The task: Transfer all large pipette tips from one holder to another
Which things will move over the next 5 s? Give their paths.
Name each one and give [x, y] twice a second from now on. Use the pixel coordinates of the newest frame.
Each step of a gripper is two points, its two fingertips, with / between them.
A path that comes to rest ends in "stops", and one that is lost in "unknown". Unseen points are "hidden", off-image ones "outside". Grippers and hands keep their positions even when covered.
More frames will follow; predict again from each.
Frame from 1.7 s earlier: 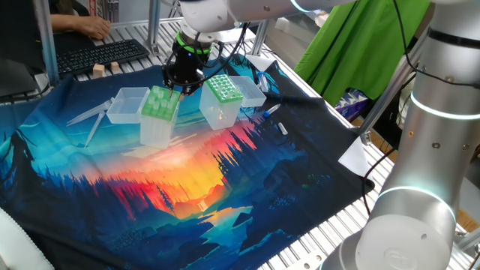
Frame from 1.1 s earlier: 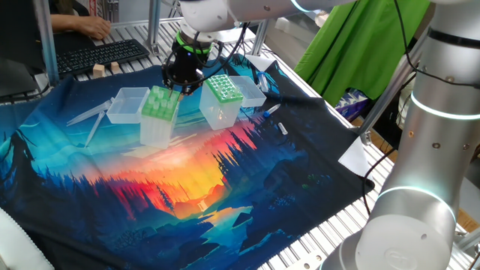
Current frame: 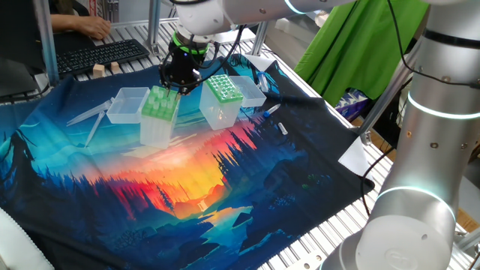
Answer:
large clear pipette tip: [169, 113] [169, 113] [169, 113] [169, 113] [169, 113] [169, 113] [169, 113] [169, 113] [168, 111] [168, 109] [171, 95]
gripper: [169, 96]/[175, 99] [168, 96]/[174, 98] [168, 96]/[174, 98] [168, 96]/[174, 98] [168, 96]/[175, 98] [167, 96]/[175, 99] [165, 95]/[178, 99] [168, 96]/[175, 99] [170, 96]/[173, 98] [170, 91]/[174, 93] [172, 80]/[175, 81]

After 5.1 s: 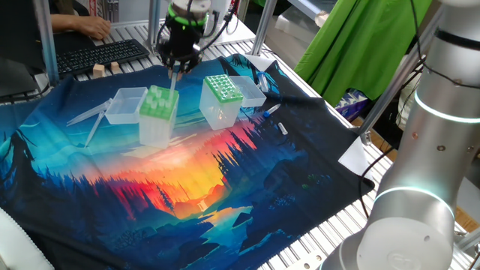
large clear pipette tip: [172, 92] [174, 78] [175, 67] [182, 60] [199, 53] [205, 52] [211, 50] [217, 51] [220, 55] [222, 58] [224, 61]
gripper: [173, 76]/[176, 77] [176, 62]/[180, 63] [177, 51]/[180, 52] [186, 45]/[190, 46] [200, 40]/[204, 40] [207, 33]/[211, 34] [214, 34]/[218, 34] [220, 36]/[223, 36] [222, 40]/[225, 40] [224, 44]/[227, 44] [226, 47]/[229, 47]

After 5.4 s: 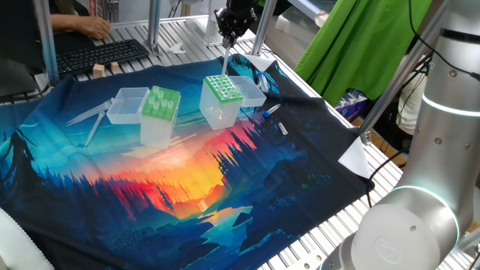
large clear pipette tip: [225, 64] [225, 64] [225, 65] [224, 67] [222, 75] [219, 97] stops
gripper: [226, 48]/[229, 47] [227, 48]/[230, 48] [227, 49]/[230, 49] [225, 51]/[228, 51] [224, 54]/[227, 54] [222, 55]/[228, 54] [217, 54]/[217, 54] [194, 57]/[200, 58] [179, 64]/[186, 65] [169, 69]/[180, 71] [161, 73]/[175, 76]

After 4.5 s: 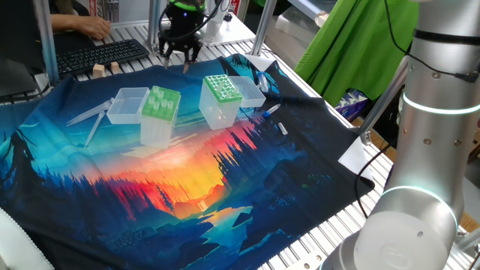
gripper: [168, 70]/[179, 72] [161, 73]/[174, 76] [155, 77]/[169, 81] [152, 81]/[165, 85] [151, 84]/[164, 87] [152, 85]/[162, 87] [154, 85]/[161, 87] [156, 85]/[157, 85] stops

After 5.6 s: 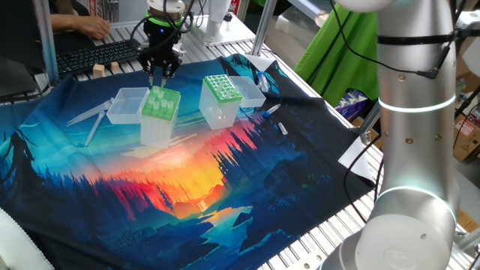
large clear pipette tip: [155, 110] [155, 110] [155, 110] [155, 110] [155, 110] [156, 108] [158, 104] [161, 92] [163, 81] [165, 74] [169, 69]
gripper: [154, 84]/[160, 86] [153, 85]/[159, 87] [151, 86]/[158, 87] [152, 90]/[159, 91] [153, 91]/[159, 92] [154, 91]/[158, 91] [158, 86]/[162, 87] [161, 77]/[164, 77] [161, 68]/[165, 69] [165, 62]/[169, 63] [168, 57]/[171, 58]

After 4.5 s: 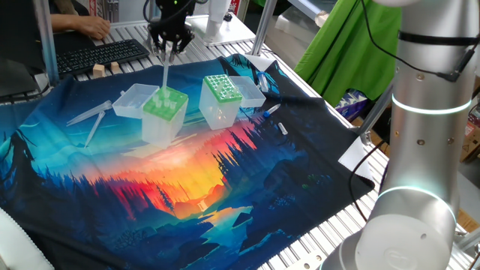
large clear pipette tip: [165, 74] [169, 69] [172, 63] [175, 59] [188, 54] [197, 52] [210, 52] [218, 53] stops
gripper: [165, 61]/[169, 62] [169, 56]/[172, 57] [173, 50]/[177, 51] [178, 46]/[181, 46] [188, 41]/[191, 41] [202, 39]/[205, 39] [214, 40]/[217, 40] [221, 41]/[224, 41] stops

